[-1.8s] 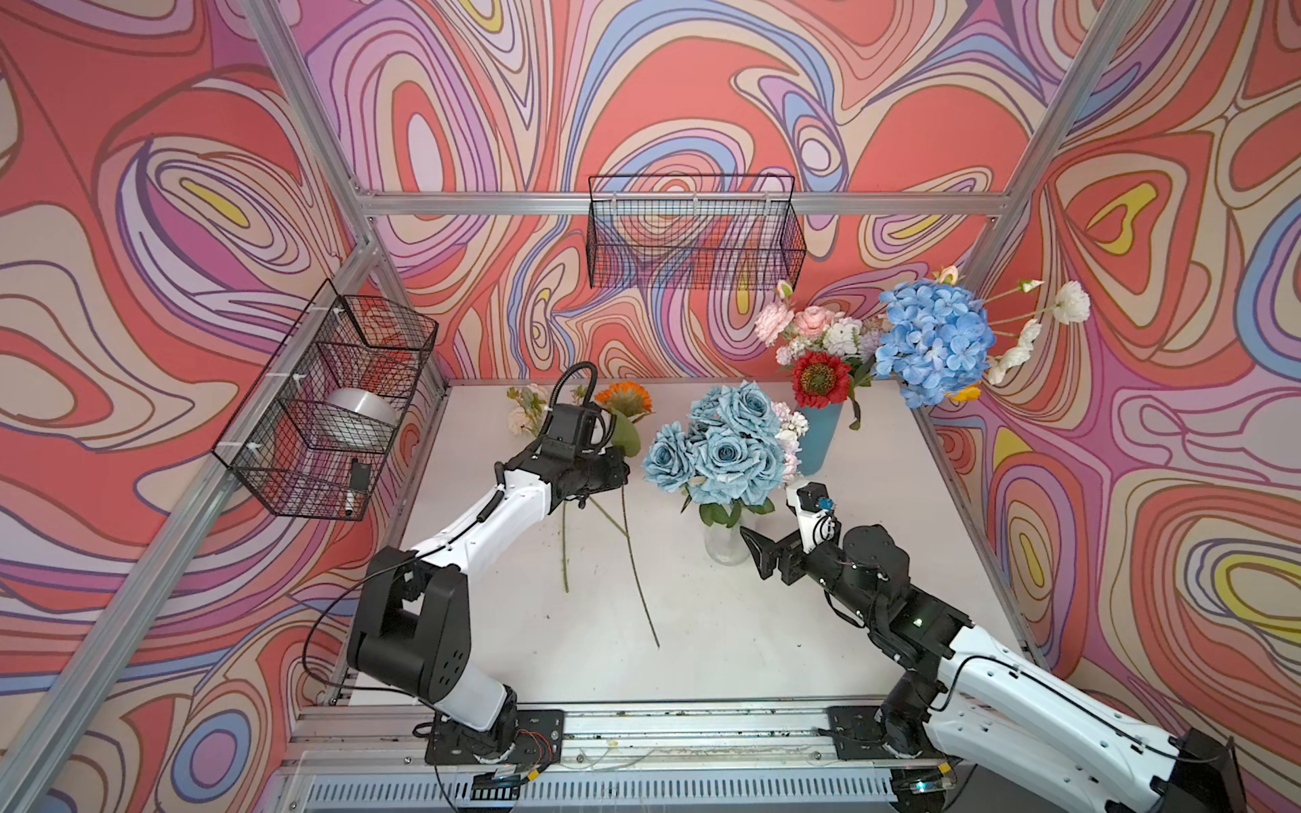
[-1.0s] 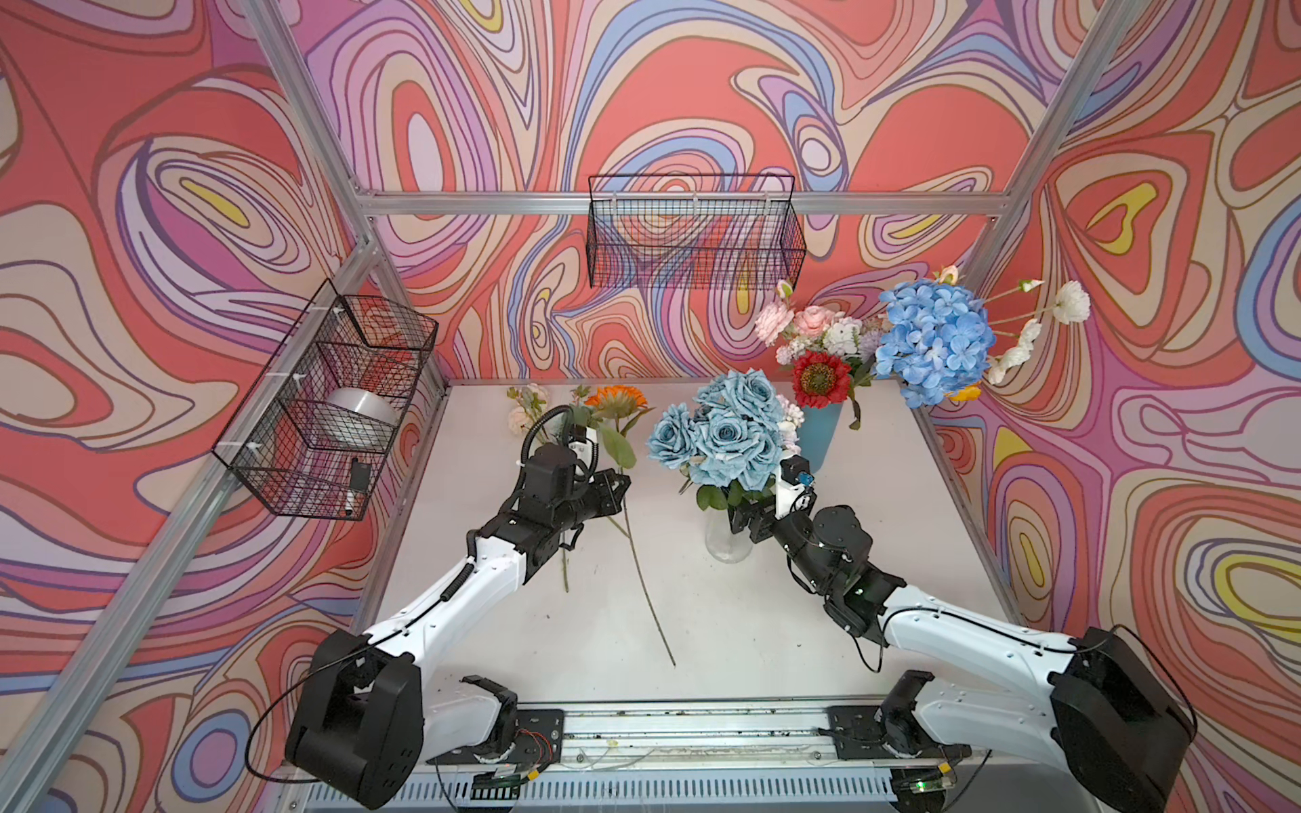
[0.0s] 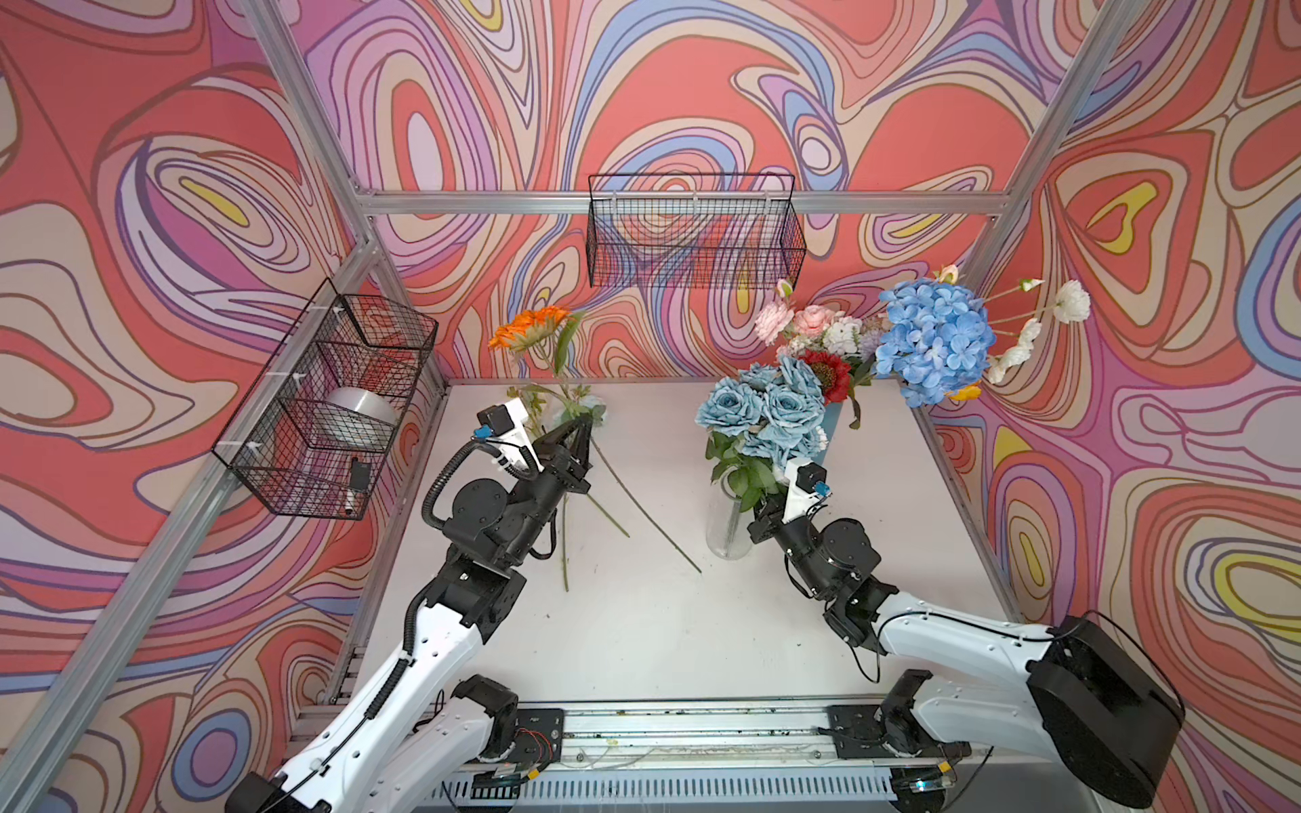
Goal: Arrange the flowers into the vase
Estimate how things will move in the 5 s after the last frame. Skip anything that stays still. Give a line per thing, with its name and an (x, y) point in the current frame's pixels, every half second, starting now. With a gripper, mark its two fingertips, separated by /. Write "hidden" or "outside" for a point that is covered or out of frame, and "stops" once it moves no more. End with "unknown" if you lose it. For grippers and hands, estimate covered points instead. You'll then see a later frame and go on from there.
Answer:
orange sunflower: (577, 417) (574, 382) (601, 371) (650, 386) (702, 424) (723, 438) stops
pale turquoise flower stem: (569, 467) (569, 467) (569, 467) (569, 467) (569, 467) (569, 467) (569, 467) (569, 467) (572, 467) (588, 457) (598, 494)
robot's left gripper: (587, 416)/(588, 416) (583, 378)/(585, 378) (608, 363)/(609, 363) (659, 396)/(661, 397) (715, 441)/(717, 442) (716, 466)/(734, 476) (637, 499)/(668, 507) (568, 485)/(594, 482) (561, 524)/(578, 521) (584, 505)/(586, 505) (593, 555)/(595, 555)

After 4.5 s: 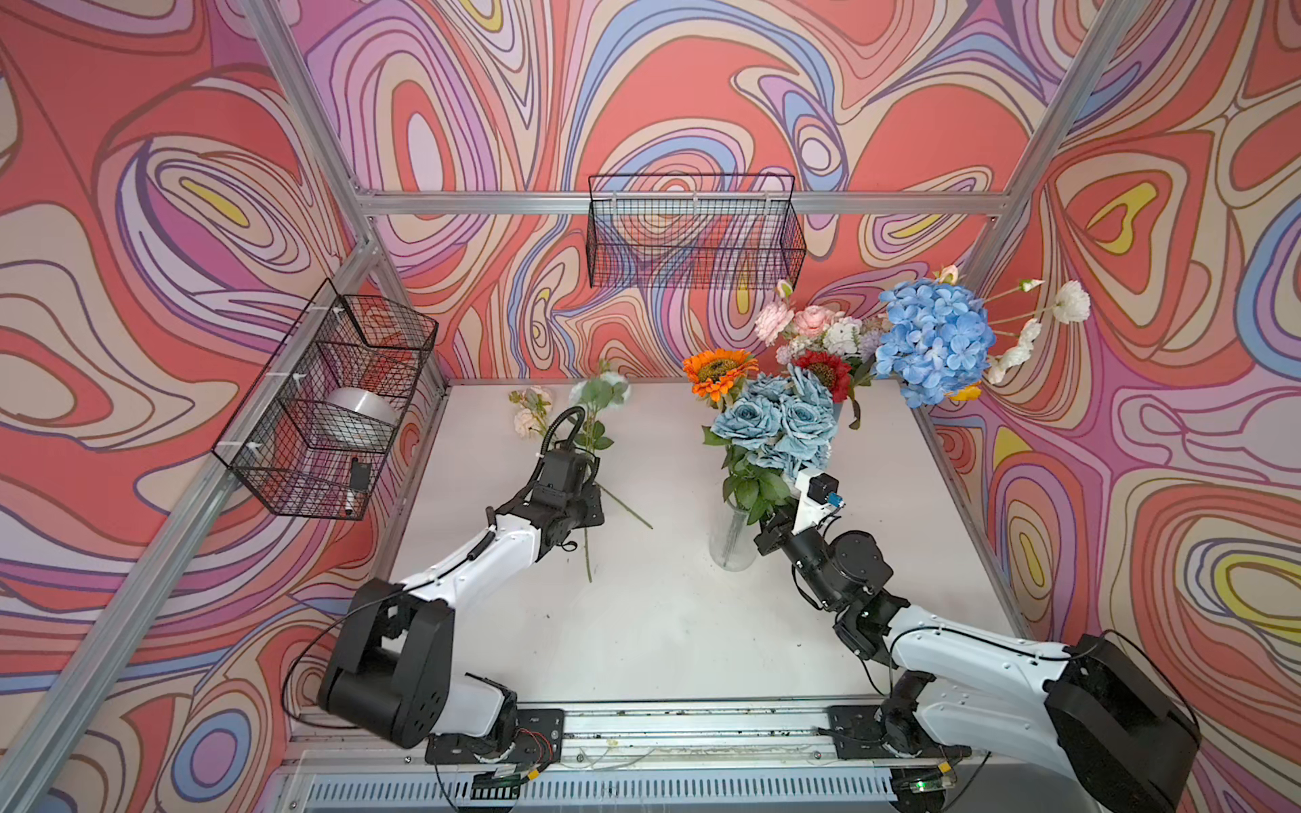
pale turquoise flower stem: (589, 455) (598, 496) (604, 528) (604, 528) (604, 528) (603, 506) (592, 420) (598, 367) (626, 348) (659, 371) (706, 409)
robot's left gripper: (587, 502)/(589, 502) (594, 561)/(596, 560) (576, 556)/(614, 551) (576, 541)/(603, 540) (590, 549)/(604, 549) (597, 547)/(600, 547) (604, 463)/(606, 462) (626, 412)/(629, 411) (657, 384)/(659, 384) (684, 411)/(687, 412) (718, 458)/(721, 459)

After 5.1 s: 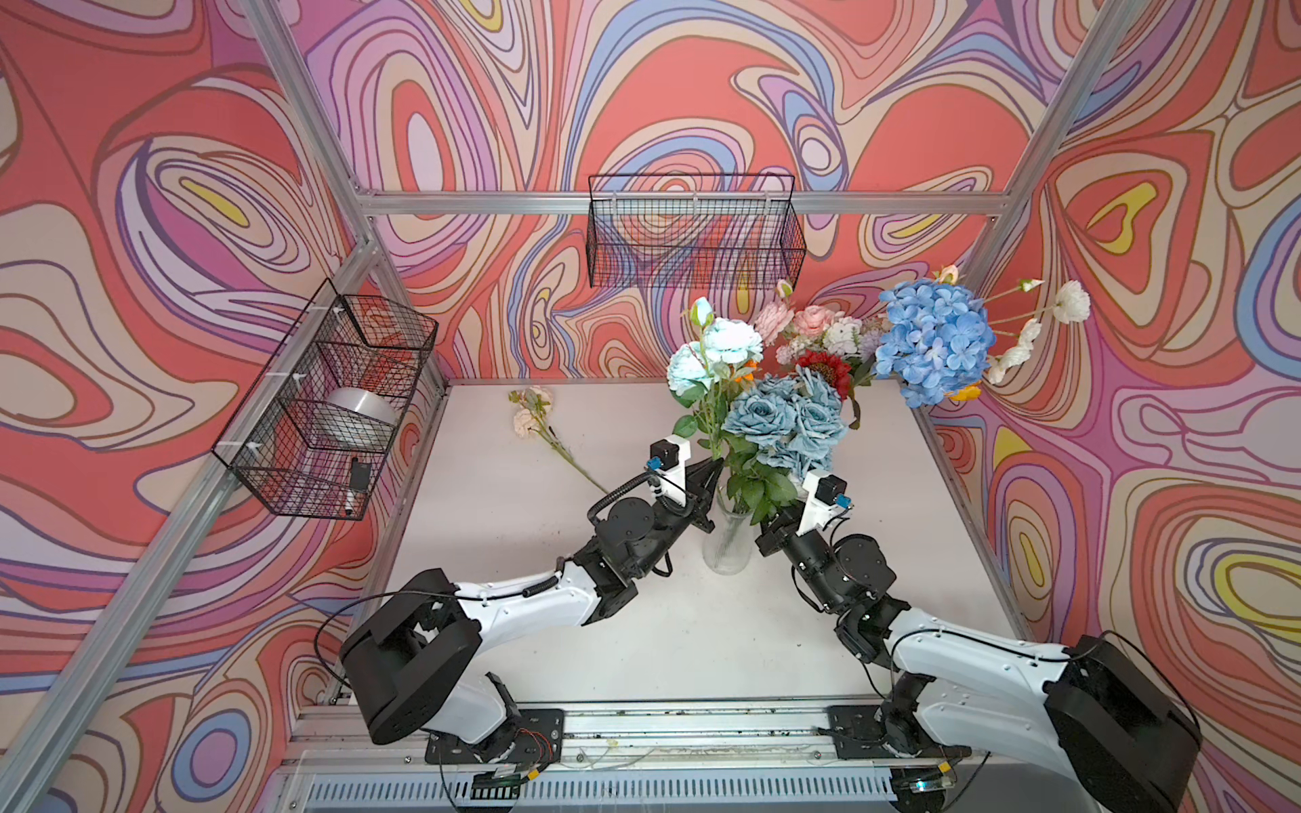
orange sunflower: (734, 435) (738, 429) (716, 435) (707, 437) (709, 439) (713, 443) stops
pale turquoise flower stem: (713, 415) (732, 435) (722, 448) (718, 453) (719, 458) (722, 468) (726, 476) (720, 472) (724, 474) stops
robot's left gripper: (719, 459)/(722, 460) (733, 490)/(736, 491) (711, 501)/(733, 511) (675, 501)/(703, 510) (595, 481)/(626, 476) (550, 478)/(582, 458) (562, 458)/(591, 440) (557, 459)/(579, 448) (567, 464)/(569, 463) (570, 460)/(572, 458) (578, 453)/(580, 452)
robot's right gripper: (755, 484)/(758, 483) (755, 483)/(758, 483) (755, 484)/(757, 483) (755, 484)/(757, 483) (752, 486)/(762, 482) (756, 495)/(775, 488) (750, 519)/(785, 502) (733, 529)/(772, 504) (742, 527)/(781, 502) (740, 522)/(782, 501) (751, 495)/(792, 485)

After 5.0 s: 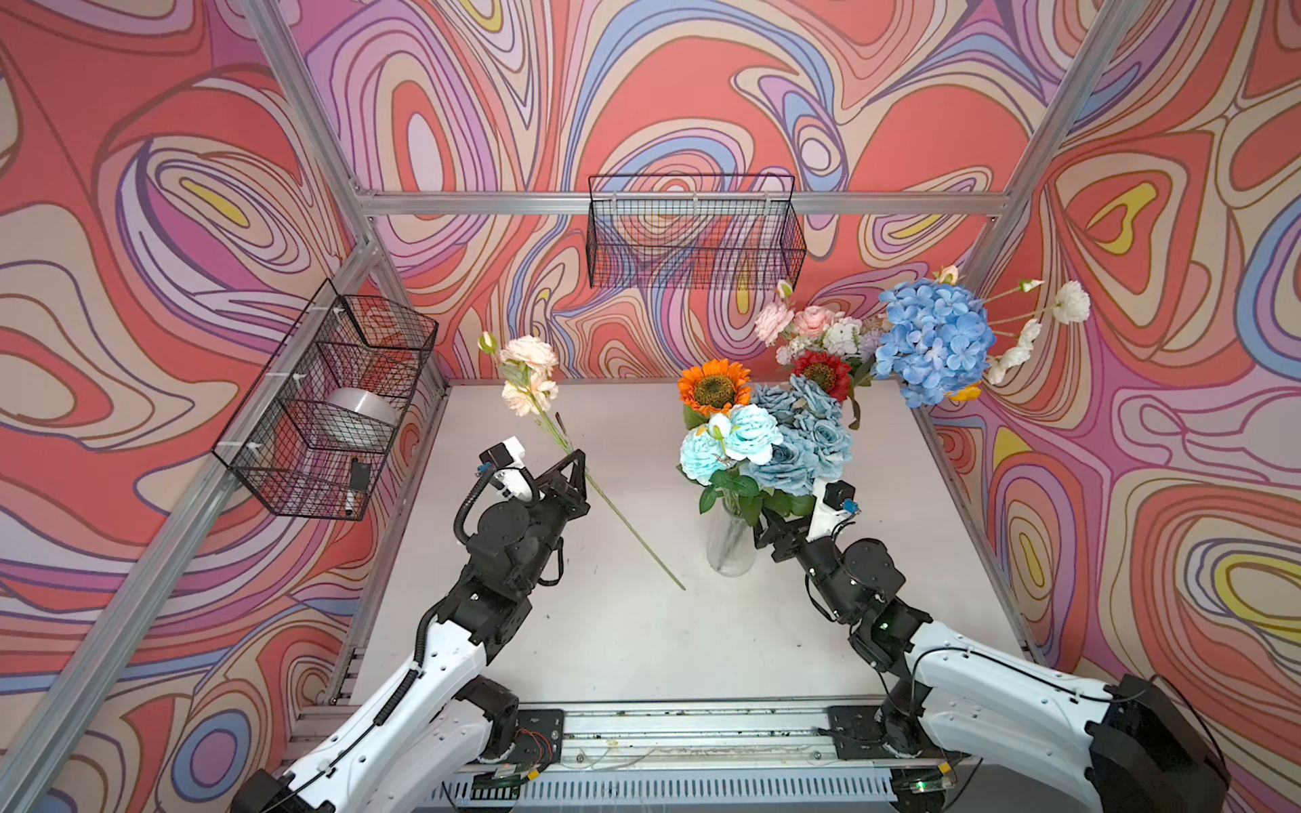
orange sunflower: (720, 445) (719, 445) (718, 445) (722, 444) (725, 445) (724, 449) (736, 456) (741, 464) stops
pale turquoise flower stem: (730, 476) (730, 474) (730, 474) (730, 474) (732, 475) (736, 478) (741, 493) (742, 524) (742, 534) (743, 533) (756, 528)
peach flower stem: (563, 437) (566, 403) (577, 377) (615, 383) (651, 398) (674, 429) (700, 456) (709, 468) (711, 477) stops
robot's left gripper: (578, 453)/(580, 452) (598, 432)/(600, 432) (623, 394)/(625, 395) (648, 399)/(651, 400) (670, 421)/(673, 423) (690, 454)/(693, 455) (711, 474)/(714, 475) (720, 489)/(724, 491) (689, 486)/(732, 510) (655, 495)/(704, 512) (614, 509)/(663, 515)
robot's right gripper: (751, 495)/(792, 485) (750, 493)/(788, 485) (748, 493)/(786, 485) (747, 494)/(785, 486) (744, 496)/(781, 487) (744, 496)/(781, 486) (744, 496)/(780, 486) (741, 499)/(777, 487) (753, 524)/(789, 504) (734, 548)/(768, 525) (720, 541)/(754, 519)

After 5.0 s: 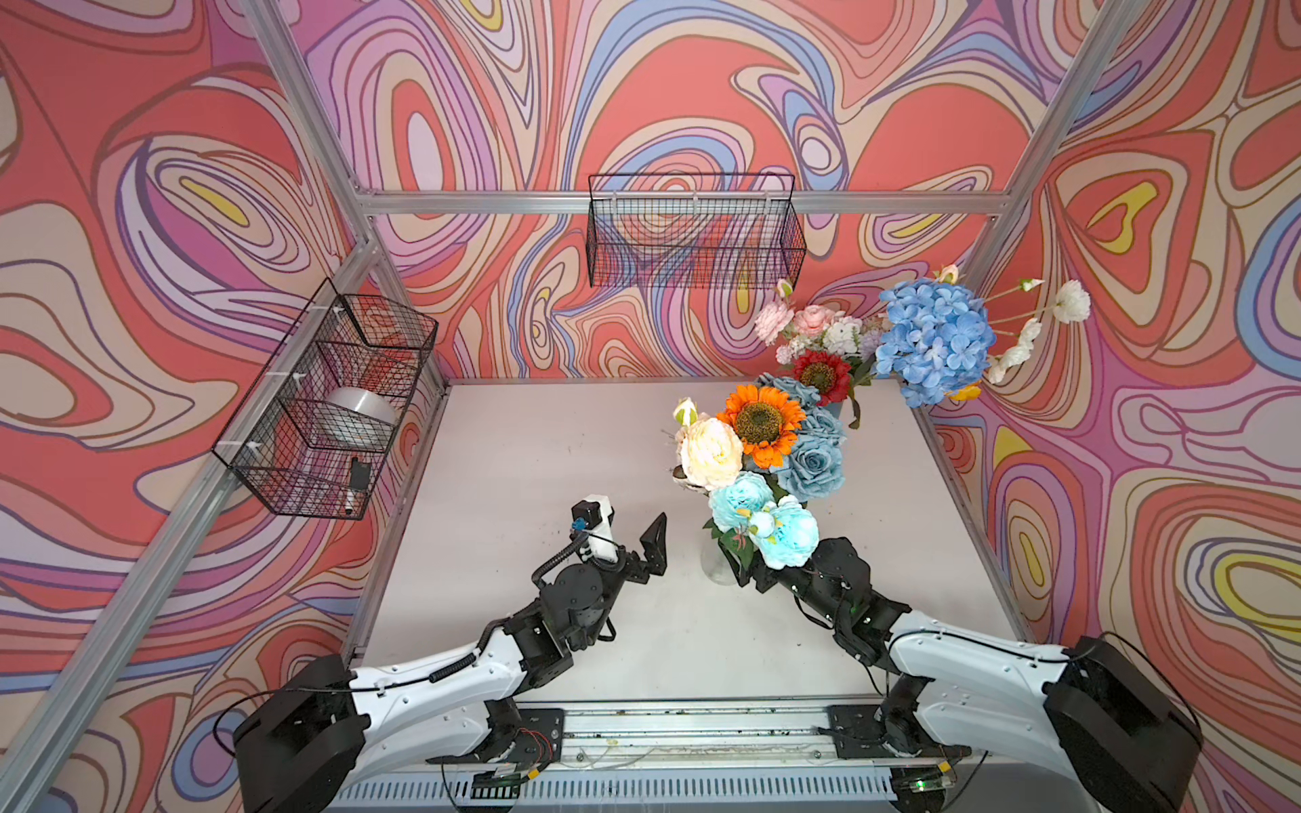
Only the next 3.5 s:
orange sunflower: (746, 467) (746, 459) (723, 436) (713, 428) (705, 423) stops
pale turquoise flower stem: (756, 528) (746, 520) (721, 492) (708, 481) (697, 473) stops
peach flower stem: (712, 480) (707, 470) (684, 443) (665, 434) (646, 429) stops
dusty blue rose bouquet: (785, 459) (787, 457) (763, 434) (750, 425) (739, 417) stops
clear glass vase: (728, 555) (728, 549) (708, 525) (699, 517) (692, 511) stops
robot's left gripper: (614, 509)/(663, 515) (603, 515)/(651, 517) (586, 514)/(635, 514) (531, 524)/(581, 511) (506, 514)/(558, 496) (473, 505)/(527, 487) (482, 507)/(532, 499) (496, 498)/(545, 494)
robot's right gripper: (720, 541)/(754, 519) (716, 535)/(748, 517) (697, 513)/(728, 496) (670, 500)/(705, 481) (716, 510)/(761, 497) (793, 477)/(845, 478) (812, 473)/(860, 474) (822, 472)/(869, 476)

